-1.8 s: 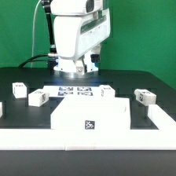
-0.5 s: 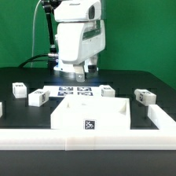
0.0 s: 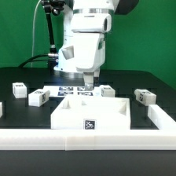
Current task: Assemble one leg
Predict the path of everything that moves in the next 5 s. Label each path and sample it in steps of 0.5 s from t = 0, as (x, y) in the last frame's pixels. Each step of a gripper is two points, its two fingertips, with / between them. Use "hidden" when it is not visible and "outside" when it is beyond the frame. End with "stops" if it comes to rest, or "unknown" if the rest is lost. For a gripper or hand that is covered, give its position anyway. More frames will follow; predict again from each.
white square tabletop: (92, 113) (92, 113) (92, 113) (92, 113) (91, 113) (89, 113) (94, 114) (103, 116) (112, 117) (119, 119) (123, 120)
gripper: (89, 90)/(93, 85) (90, 92)/(95, 86) (93, 104)/(97, 97) (93, 108)/(97, 100) (94, 105)/(95, 103) (94, 105)/(95, 104) (91, 106)/(91, 105) (92, 106)/(92, 105) (103, 107)/(103, 107) (111, 110)/(111, 109) (112, 110)/(111, 109)

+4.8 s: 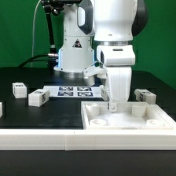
gripper: (112, 110)/(112, 109) (113, 113)/(110, 107) (114, 114)/(109, 106) (118, 96)/(116, 89) (115, 95)/(120, 89) (122, 95)/(138, 91) (143, 92)/(165, 89) (143, 91)/(164, 88) (140, 93)/(161, 90) (138, 94)/(159, 91) (136, 98)/(156, 95)

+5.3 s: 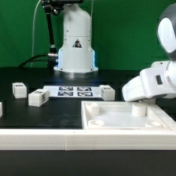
white table leg with markers: (145, 97) (144, 97) (144, 97) (142, 83) (141, 73) (148, 73) (149, 77) (153, 79) (158, 83) (161, 88) (158, 96)
gripper: (138, 100)/(158, 97) (143, 99)/(153, 98) (144, 99)/(153, 98) (143, 80)/(152, 79) (142, 76)/(152, 75) (148, 67)/(159, 65) (149, 71)/(160, 69) (150, 65)/(162, 64) (151, 70)/(164, 69) (155, 75)/(168, 74) (152, 83)/(165, 82)

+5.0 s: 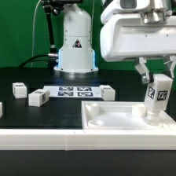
white table leg with markers: (158, 96) (160, 101) (160, 107) (159, 107) stops
gripper: (152, 83)/(165, 82) (155, 88)/(167, 87) (154, 93)/(167, 92) (150, 93)/(171, 92) (146, 94)/(174, 92) (149, 84)/outside (147, 90)/(174, 87) (143, 91)/(172, 86) (145, 91)/(174, 85) (145, 99)/(174, 93) (153, 97)/(166, 95)

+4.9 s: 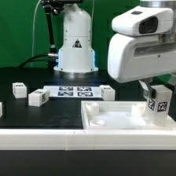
gripper: (151, 98)/(168, 94) (153, 97)/(166, 95) (150, 96)/(166, 96) (150, 96)/(165, 98) (143, 95)/(173, 100) (140, 99)/(174, 98) (146, 100)/(174, 95) (151, 100)/(168, 96) (154, 99)/(167, 97) (150, 99)/(167, 99) (150, 98)/(165, 101)

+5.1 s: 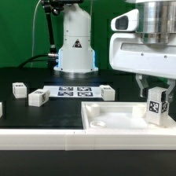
gripper: (150, 98)/(164, 101) (143, 97)/(171, 102) (144, 98)/outside (148, 103)/outside (151, 103)/(174, 100) (153, 103)/(167, 101) (150, 104)/(167, 104) (149, 104)/(163, 106) (147, 102)/(168, 108) (142, 101)/outside (142, 102)/outside

